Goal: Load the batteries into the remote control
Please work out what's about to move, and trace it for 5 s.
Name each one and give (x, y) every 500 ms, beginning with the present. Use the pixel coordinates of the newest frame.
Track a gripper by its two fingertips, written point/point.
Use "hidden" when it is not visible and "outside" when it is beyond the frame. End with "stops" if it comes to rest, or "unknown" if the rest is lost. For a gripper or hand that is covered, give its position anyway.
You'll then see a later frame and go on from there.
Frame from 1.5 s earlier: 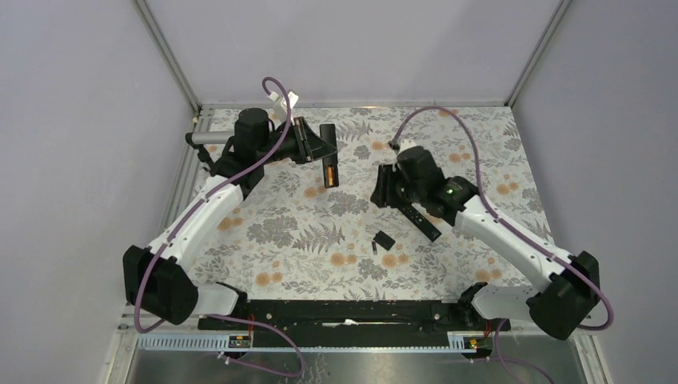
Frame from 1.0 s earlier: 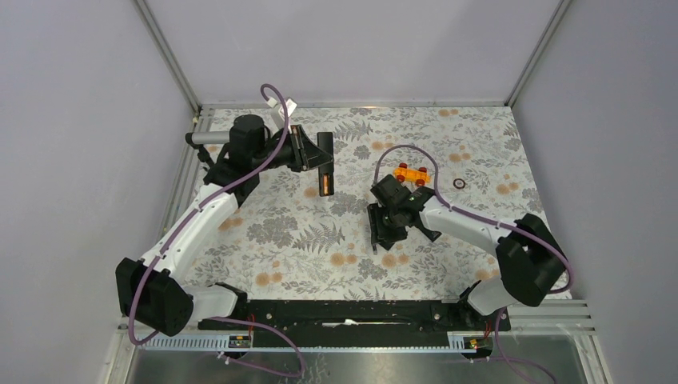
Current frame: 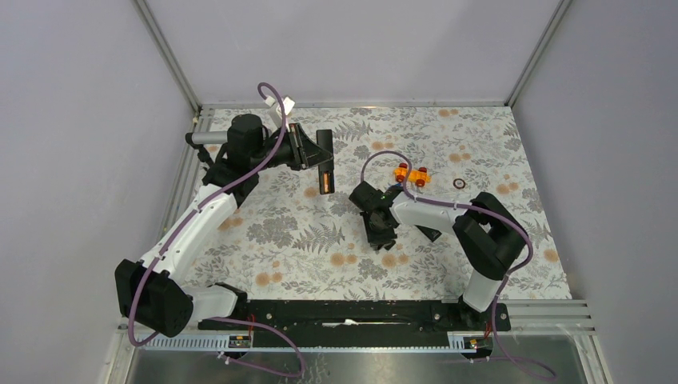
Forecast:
black remote with battery compartment: (325, 161) (341, 166) (356, 172) (362, 175) (361, 176) (361, 176) (361, 171) (362, 159) (363, 145) stops
small battery: (376, 247) (372, 224) (368, 201) (366, 192) (364, 193) (363, 193) (364, 188) (366, 173) (368, 158) stops
robot's left gripper: (331, 155)/(332, 155) (352, 169)/(354, 169) (366, 170)/(368, 169) (368, 168)/(370, 166) (368, 170)/(370, 169) (366, 171)/(368, 169) (365, 168)/(366, 166) (366, 153)/(367, 151) (368, 139)/(368, 136) stops
robot's right gripper: (376, 247)/(378, 247) (385, 202)/(387, 202) (369, 189)/(370, 190) (367, 198)/(369, 198) (367, 198)/(369, 199) (364, 197)/(370, 198) (355, 187)/(373, 192) (367, 173)/(386, 184) (368, 156)/(377, 163) (372, 153)/(377, 157) (371, 155)/(375, 158)

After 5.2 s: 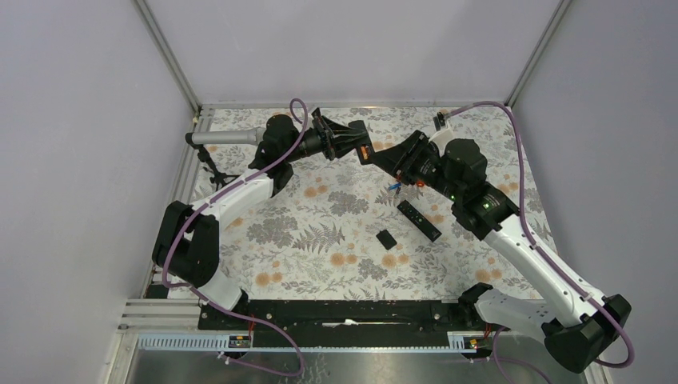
black remote with battery compartment: (361, 142) (362, 147) (362, 145) (355, 146) (336, 156) (315, 159) (312, 161) (309, 158) (319, 162) (333, 166) (343, 168)
small battery: (367, 153) (368, 163) (365, 161) (360, 162) (342, 172) (322, 177) (319, 179) (317, 176) (325, 181) (338, 185) (345, 188)
black battery cover: (386, 240) (386, 240) (386, 240) (386, 240) (386, 240) (386, 240) (386, 240) (386, 240) (373, 211) (357, 193) (352, 190)
robot's left gripper: (367, 136)/(367, 133) (367, 141)/(368, 138) (367, 140)/(367, 137) (366, 135)/(366, 133) (338, 150)/(340, 148) (318, 152)/(320, 151) (314, 154)/(316, 153) (312, 152)/(314, 150) (315, 154)/(316, 153) (338, 159)/(340, 159) (349, 160)/(350, 160)
robot's right gripper: (370, 155)/(375, 158) (364, 154)/(376, 164) (364, 158)/(368, 162) (362, 154)/(370, 160) (371, 190)/(394, 192) (379, 247)/(403, 240) (382, 245)/(397, 238) (385, 245)/(396, 240) (377, 218)/(389, 215) (353, 199)/(364, 196) (349, 196)/(359, 193)

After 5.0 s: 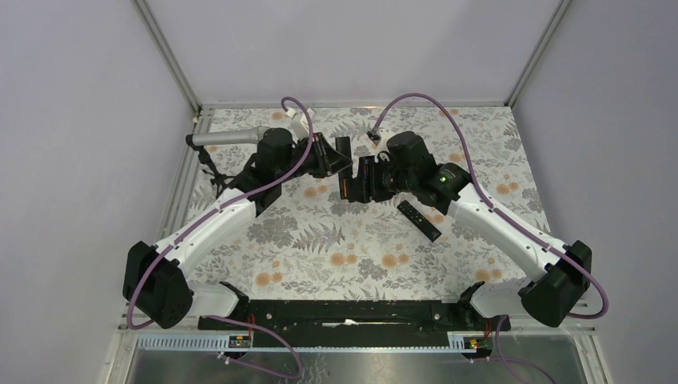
black remote with battery compartment: (344, 168) (345, 167) (345, 169) (345, 168) (345, 168) (344, 168) (344, 167) (343, 166) (347, 168) (344, 161) (344, 149)
black battery cover: (352, 190) (349, 188) (349, 189) (349, 189) (349, 189) (348, 189) (347, 188) (347, 186) (351, 188) (350, 181) (351, 169)
robot's left gripper: (349, 161)/(351, 160) (349, 159)/(351, 159) (349, 160)/(351, 160) (351, 161)/(353, 160) (350, 161)/(352, 160) (349, 160)/(351, 159) (349, 160)/(351, 160) (347, 158)/(349, 157) (351, 161)/(353, 159) (348, 153)/(349, 151) (346, 141)/(347, 139)
robot's right gripper: (348, 195)/(359, 193) (347, 194)/(357, 192) (345, 195)/(356, 193) (345, 193)/(356, 191) (345, 195)/(355, 193) (344, 193)/(355, 192) (343, 193)/(354, 192) (341, 189)/(354, 188) (337, 184)/(354, 183) (333, 172)/(357, 174) (341, 162)/(360, 172)

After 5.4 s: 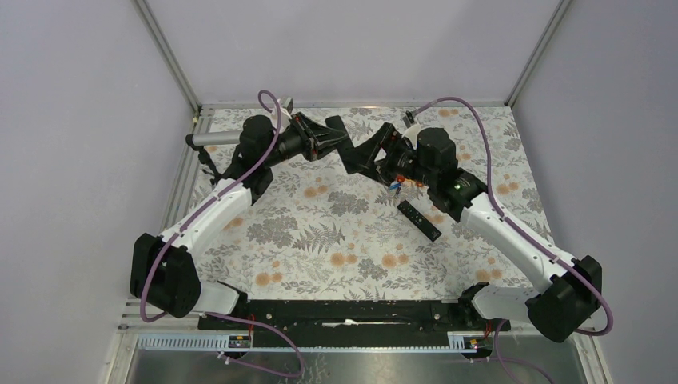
black remote with battery compartment: (342, 144) (341, 143) (339, 141) (342, 143) (340, 147) (340, 158) (340, 161) (339, 161) (328, 175) (317, 189) (318, 188)
black battery cover: (351, 163) (349, 160) (348, 157) (351, 159) (348, 166) (344, 179) (342, 183) (340, 185) (330, 193) (319, 203) (321, 201)
robot's left gripper: (346, 136)/(346, 134) (346, 135)/(346, 132) (344, 133)/(344, 131) (346, 136)/(346, 133) (342, 139)/(342, 137) (345, 148)/(345, 147) (347, 155)/(347, 154) (345, 155)/(347, 153) (313, 165)/(332, 158) (276, 172)/(303, 167) (249, 180)/(280, 173)
robot's right gripper: (344, 154)/(357, 167) (344, 151)/(350, 160) (340, 146)/(344, 153) (337, 141)/(341, 147) (348, 144)/(356, 156) (346, 164)/(355, 166) (339, 174)/(340, 174) (337, 172)/(338, 172) (350, 169)/(352, 170) (318, 197)/(322, 197) (320, 193)/(323, 193)

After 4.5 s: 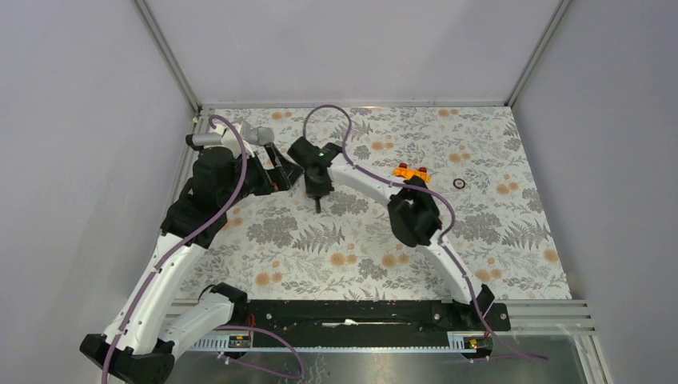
black remote with buttons: hidden (418, 221) (418, 221) (418, 221) (418, 221) (418, 221) (418, 222) (404, 220) (374, 213) (354, 208) (348, 205)
robot's left gripper: (275, 173)/(302, 168) (247, 180)/(278, 173) (238, 181)/(269, 173) (237, 181)/(269, 173) (242, 173)/(274, 167) (259, 155)/(289, 152) (262, 154)/(292, 153) (273, 159)/(301, 158) (318, 194)/(344, 190) (339, 195)/(356, 190) (350, 191)/(353, 190)
robot's right gripper: (316, 196)/(320, 196) (320, 193)/(324, 193) (314, 198)/(322, 196) (299, 194)/(313, 191) (349, 190)/(372, 183) (405, 213)/(430, 206) (411, 227)/(430, 221) (404, 224)/(416, 221) (364, 221)/(373, 220) (349, 211)/(356, 211) (342, 211)/(354, 210)

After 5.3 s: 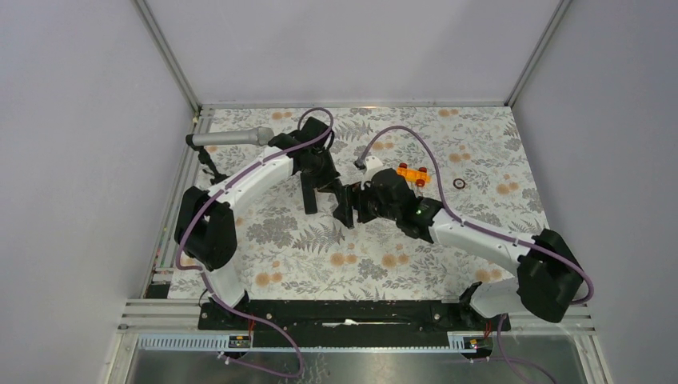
black remote with buttons: (342, 202) (339, 202) (336, 204) (339, 199) (350, 179) (357, 161) (347, 149) (339, 140) (341, 143) (342, 147) (343, 151)
robot's left gripper: (339, 191)/(342, 189) (334, 193)/(337, 191) (330, 192)/(333, 190) (330, 192)/(333, 189) (322, 182)/(345, 164) (335, 160)/(354, 149) (342, 134)/(346, 129) (345, 133)/(346, 132) (347, 134)/(348, 133) (345, 136)/(346, 134) (342, 138)/(343, 136)
robot's right gripper: (335, 212)/(354, 205) (340, 216)/(352, 210) (339, 213)/(345, 210) (343, 214)/(346, 212) (345, 197)/(348, 195) (351, 179)/(353, 180) (341, 172)/(341, 172) (337, 165)/(336, 166) (341, 151)/(341, 160) (342, 153)/(342, 155) (338, 159)/(338, 160)

